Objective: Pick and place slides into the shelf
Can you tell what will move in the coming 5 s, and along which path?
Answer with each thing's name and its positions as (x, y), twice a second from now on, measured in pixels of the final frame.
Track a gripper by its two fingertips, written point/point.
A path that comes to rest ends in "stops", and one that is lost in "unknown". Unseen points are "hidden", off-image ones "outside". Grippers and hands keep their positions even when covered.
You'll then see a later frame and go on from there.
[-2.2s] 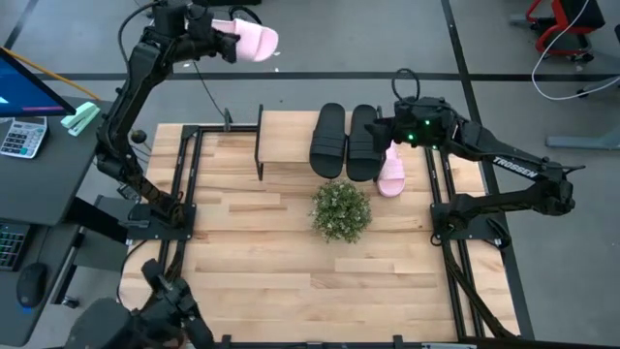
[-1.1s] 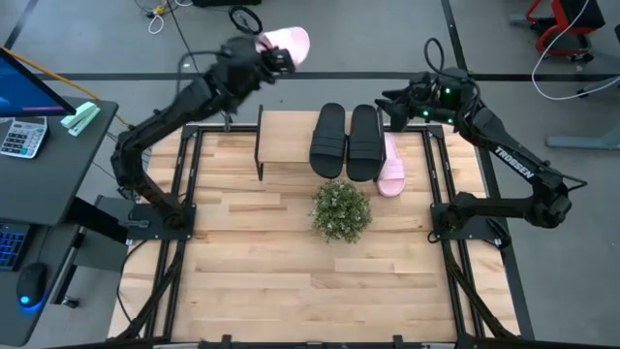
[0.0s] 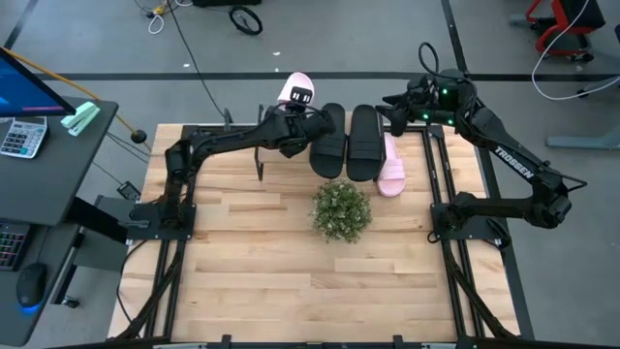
pink slide sandal: (293, 106) (297, 109) (301, 113) (300, 114) (301, 114) (301, 115) (302, 116) stops
robot's left gripper: (292, 100)/(292, 99) (300, 105)/(300, 104) (302, 105)/(302, 104) (299, 103)/(299, 102) (300, 104)/(301, 103) (300, 105)/(301, 102) (302, 106)/(304, 100) (303, 107)/(307, 99) (306, 108)/(309, 98) stops
robot's right gripper: (375, 107)/(382, 99) (374, 109)/(381, 101) (370, 116)/(377, 108) stops

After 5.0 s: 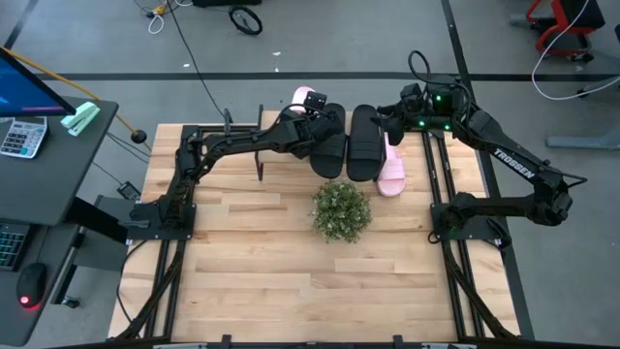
robot's left gripper: (309, 112)/(313, 99) (309, 111)/(313, 96) (308, 110)/(313, 95) (309, 117)/(314, 102) (311, 116)/(315, 100) (302, 103)/(312, 90) (296, 98)/(311, 93) (285, 121)/(295, 120) (273, 146)/(277, 145) stops
robot's right gripper: (370, 118)/(376, 111) (370, 119)/(376, 111) (370, 119)/(376, 112) (370, 119)/(376, 112) (370, 119)/(376, 112) (376, 131)/(383, 125) (384, 146)/(393, 141) (399, 151)/(410, 148) (404, 171)/(415, 168) (399, 183)/(411, 185) (395, 169)/(403, 178)

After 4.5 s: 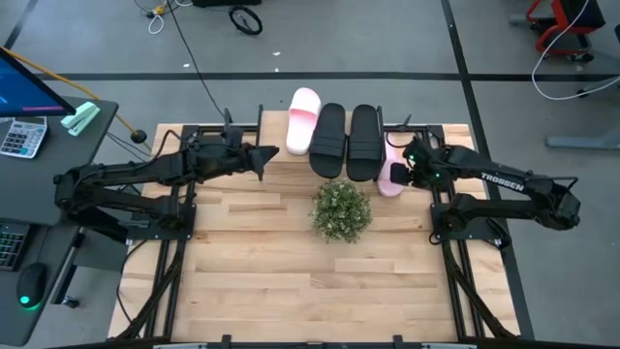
pink slide sandal: (389, 164) (389, 164) (389, 164) (389, 164) (388, 164) (395, 160) (402, 157) (409, 153) (416, 140) (420, 121) (410, 108)
robot's right gripper: (399, 183)/(411, 185) (395, 169)/(403, 178) (396, 171)/(401, 182) (394, 168)/(398, 179) (393, 171)/(397, 183) (393, 167)/(396, 177) (399, 168)/(400, 168) (417, 158)/(417, 158) (423, 140)/(423, 140) (424, 118)/(424, 118) (424, 102)/(424, 102)

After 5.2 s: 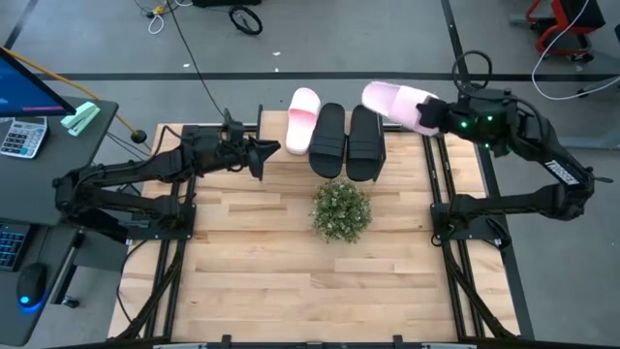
pink slide sandal: (403, 107) (374, 114) (347, 136) (331, 151) (323, 164) (322, 157) (322, 148) (321, 152) stops
robot's left gripper: (279, 143)/(281, 145) (277, 140)/(278, 142) (259, 123)/(262, 130) (271, 146)/(272, 154) (281, 153)/(280, 161) (280, 153)/(279, 162) (278, 147)/(278, 156) (283, 156)/(282, 165) (280, 150)/(279, 158) (278, 153)/(276, 159) (285, 164)/(283, 171)
robot's right gripper: (417, 106)/(417, 106) (393, 112)/(393, 112) (368, 130)/(368, 130) (349, 141)/(349, 141) (340, 154)/(340, 154) (340, 144)/(340, 144) (340, 140)/(340, 140) (338, 138)/(338, 138) (339, 144)/(339, 144) (339, 143)/(339, 143) (339, 139)/(339, 139)

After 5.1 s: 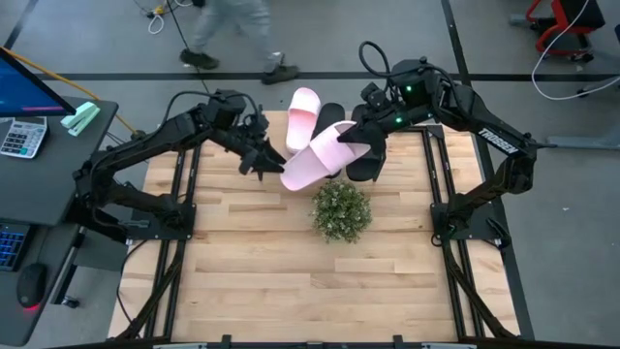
pink slide sandal: (302, 121) (302, 121) (302, 121) (302, 121) (302, 121) (302, 121) (302, 121) (302, 121) (310, 121) (316, 121) (318, 122)
pink slide sandal: (325, 155) (321, 151) (318, 149) (318, 147) (317, 149) (302, 132) (278, 103) (277, 105) (283, 110) (287, 113) (287, 123)
black slide sandal: (327, 141) (327, 141) (327, 141) (327, 141) (327, 141) (327, 141) (327, 141) (327, 141) (336, 141) (341, 141) (343, 142)
black slide sandal: (364, 143) (364, 143) (364, 143) (364, 143) (364, 143) (364, 143) (364, 143) (364, 143) (371, 143) (377, 144) (380, 145)
wooden shelf with black frame: (320, 140) (320, 140) (320, 140) (320, 140) (320, 140) (320, 140) (320, 140) (320, 140) (328, 140) (333, 140) (335, 141)
robot's left gripper: (286, 163)/(284, 171) (284, 161)/(284, 168) (287, 166)/(287, 172) (288, 162)/(289, 164) (289, 168)/(290, 170) (281, 163)/(283, 165) (268, 132)/(271, 130) (268, 133)/(272, 131) (280, 141)/(284, 139) (288, 139)/(291, 137) (286, 149)/(291, 145)
robot's right gripper: (338, 140)/(338, 140) (338, 141)/(338, 141) (337, 139)/(337, 139) (337, 139)/(337, 137) (337, 142)/(339, 134) (344, 141)/(349, 132) (354, 132)/(361, 121) (355, 131)/(362, 119) (357, 135)/(364, 123) stops

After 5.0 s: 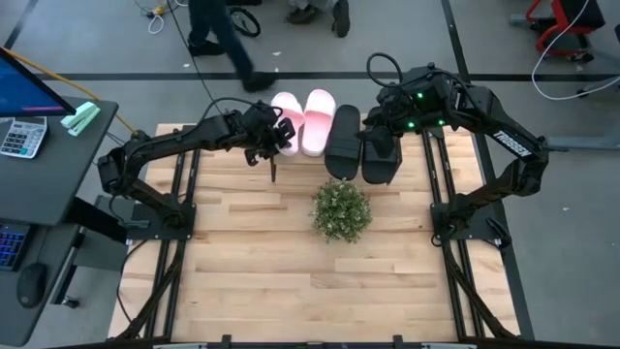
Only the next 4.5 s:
robot's left gripper: (286, 149)/(291, 145) (286, 148)/(295, 144) (287, 150)/(297, 146) (288, 155)/(299, 152) (284, 159)/(296, 157) (283, 159)/(296, 157) (279, 160)/(292, 159) (268, 143)/(280, 141) (250, 127)/(260, 126) (244, 120)/(253, 121)
robot's right gripper: (356, 136)/(363, 124) (355, 138)/(362, 126) (352, 156)/(356, 142) (347, 159)/(351, 145) (348, 163)/(350, 148) (343, 165)/(344, 149) (337, 156)/(338, 139) (314, 145)/(316, 126) (298, 136)/(299, 118) (290, 130)/(292, 114)

